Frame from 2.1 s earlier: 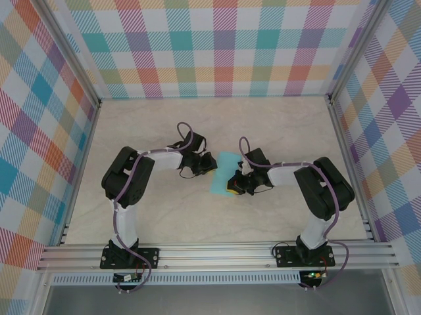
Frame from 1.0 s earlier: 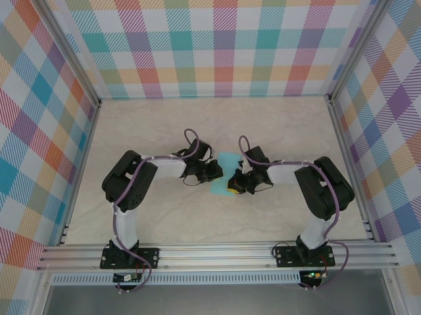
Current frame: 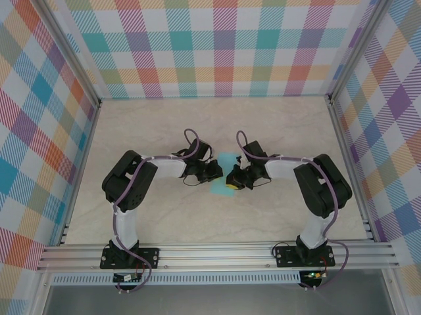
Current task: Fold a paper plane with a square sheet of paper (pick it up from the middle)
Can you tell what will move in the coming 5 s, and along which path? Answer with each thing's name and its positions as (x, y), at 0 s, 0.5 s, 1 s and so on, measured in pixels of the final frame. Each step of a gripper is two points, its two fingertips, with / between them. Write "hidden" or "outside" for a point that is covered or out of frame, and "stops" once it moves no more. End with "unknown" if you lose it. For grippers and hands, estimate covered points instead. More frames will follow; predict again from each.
robot's right gripper: (226, 185)/(227, 185) (225, 189)/(226, 190) (227, 193)/(228, 193) (229, 194)/(230, 195) (234, 195)/(237, 197) (233, 178)/(239, 182) stops

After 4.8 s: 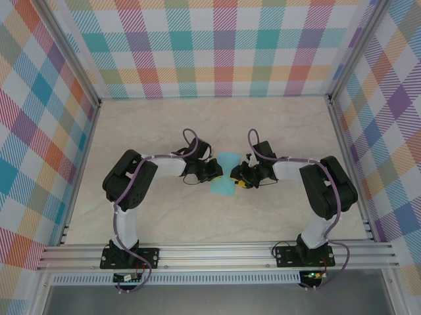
light blue folded paper: (226, 174) (225, 173) (225, 172) (224, 172) (224, 172) (224, 172) (224, 172) (224, 172) (228, 169) (241, 171) (250, 175)
robot's left gripper: (220, 175)/(221, 175) (219, 175)/(221, 174) (219, 174)/(220, 174) (219, 174)/(220, 173) (219, 174)/(220, 173) (219, 174)/(220, 173) (218, 174)/(220, 173) (218, 174)/(220, 173) (210, 167)/(216, 163) (179, 168)/(189, 163) (165, 171)/(177, 165)
robot's right gripper: (231, 178)/(236, 182) (230, 178)/(236, 182) (229, 176)/(233, 180) (231, 166)/(237, 170) (230, 169)/(234, 172) (228, 173)/(233, 177) (228, 177)/(231, 179) (229, 177)/(230, 178) (231, 176)/(232, 176) (253, 158)/(255, 158) (243, 177)/(245, 176)

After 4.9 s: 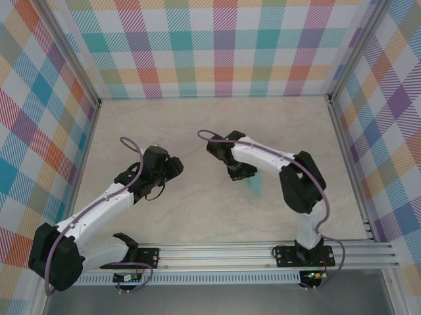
light blue folded paper: (252, 175) (243, 178) (243, 178) (240, 177) (235, 176) stops
robot's left gripper: (167, 170)/(178, 164) (163, 173)/(176, 166) (176, 177)/(189, 170) (182, 176)/(194, 169) (200, 171)/(207, 168) (224, 172)/(228, 170) (221, 176)/(226, 175) (213, 179)/(220, 178) (218, 183)/(229, 187) (226, 190)/(238, 200) (229, 189)/(239, 202)
robot's right gripper: (248, 175)/(251, 174) (223, 184)/(232, 183) (236, 184)/(241, 185) (228, 182)/(232, 184) (233, 174)/(239, 177) (244, 181)/(251, 186) (240, 179)/(244, 183) (236, 175)/(237, 177) (235, 175)/(238, 178) (239, 172)/(241, 174) (239, 173)/(240, 174)

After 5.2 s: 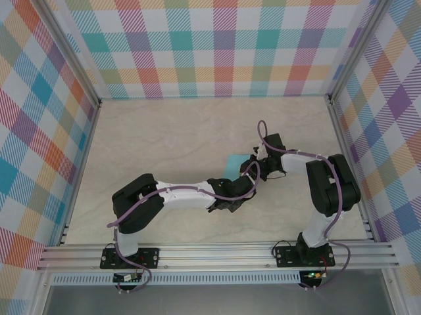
robot's left gripper: (230, 189)/(237, 198) (236, 193)/(236, 193) (239, 199)/(239, 199) (235, 193)/(235, 193) (234, 190)/(234, 190) (233, 190)/(233, 190) (231, 188)/(231, 188) stops
robot's right gripper: (239, 173)/(241, 174) (241, 173)/(243, 175) (239, 174)/(241, 175) (243, 170)/(249, 174) (246, 169)/(249, 171) (239, 171)/(242, 173) (239, 171)/(242, 173) (239, 171)/(242, 173) (239, 171)/(242, 173) (239, 171)/(242, 173) (252, 167)/(253, 168)

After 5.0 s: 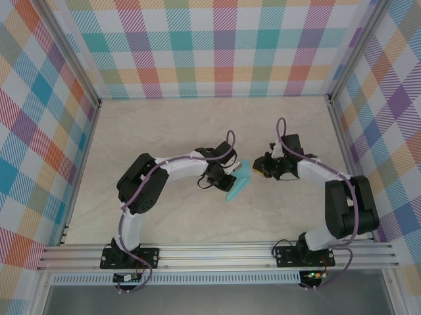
robot's right gripper: (252, 168)/(253, 169) (232, 189)/(233, 190) (230, 191)/(231, 191) (240, 190)/(241, 191) (246, 169)/(247, 169) (242, 170)/(243, 171) (242, 170)/(243, 170) (242, 170)/(243, 170) (251, 169)/(252, 171) (234, 192)/(235, 192) (230, 193)/(231, 193)

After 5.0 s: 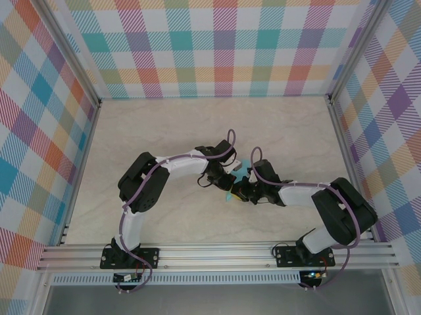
robot's right gripper: (230, 193)/(231, 193) (230, 195)/(230, 196) (229, 194)/(229, 194) (227, 194)/(228, 195) (228, 198)/(229, 199) (226, 198)/(226, 198) (231, 195)/(231, 195) (235, 185)/(236, 185) (236, 188)/(236, 188) (241, 181)/(241, 182) (242, 181)/(242, 181)

